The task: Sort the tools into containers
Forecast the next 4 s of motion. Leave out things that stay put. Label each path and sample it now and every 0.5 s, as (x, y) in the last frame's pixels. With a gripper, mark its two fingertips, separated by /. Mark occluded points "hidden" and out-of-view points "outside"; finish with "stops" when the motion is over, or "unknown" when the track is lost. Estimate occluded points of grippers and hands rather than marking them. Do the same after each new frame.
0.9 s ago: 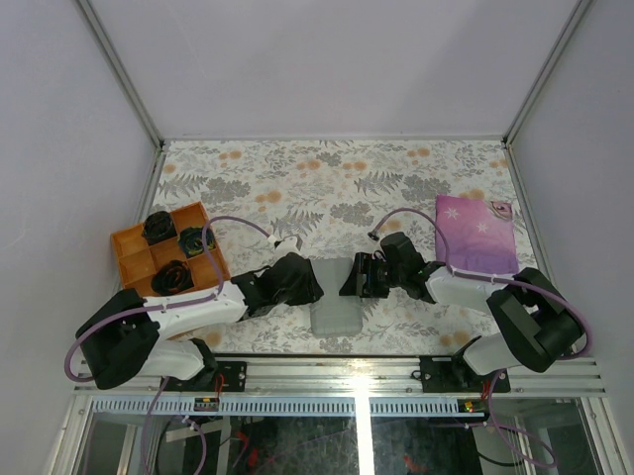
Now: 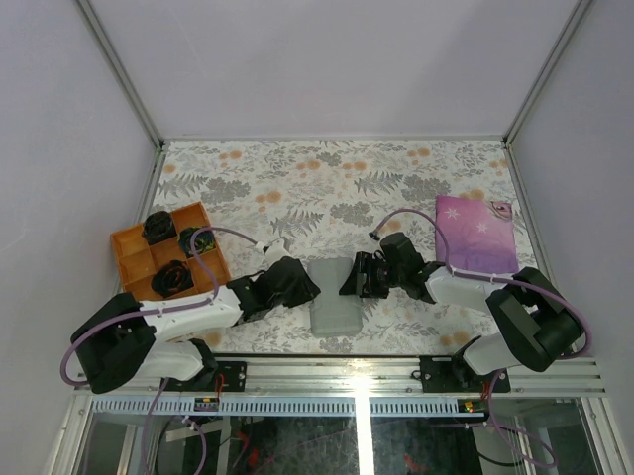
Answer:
robot's left gripper: (311, 294)/(318, 291) (310, 293)/(315, 290) (305, 301)/(322, 295) (307, 301)/(323, 297) (308, 299)/(321, 297) (307, 298)/(320, 296) (291, 271)/(317, 267) (258, 249)/(292, 246) (237, 260)/(270, 256)
robot's right gripper: (340, 292)/(354, 294) (340, 291)/(354, 294) (337, 291)/(351, 293) (338, 290)/(351, 292) (337, 290)/(350, 292) (338, 289)/(352, 291) (347, 268)/(370, 268) (389, 247)/(421, 245) (418, 262)/(451, 261)

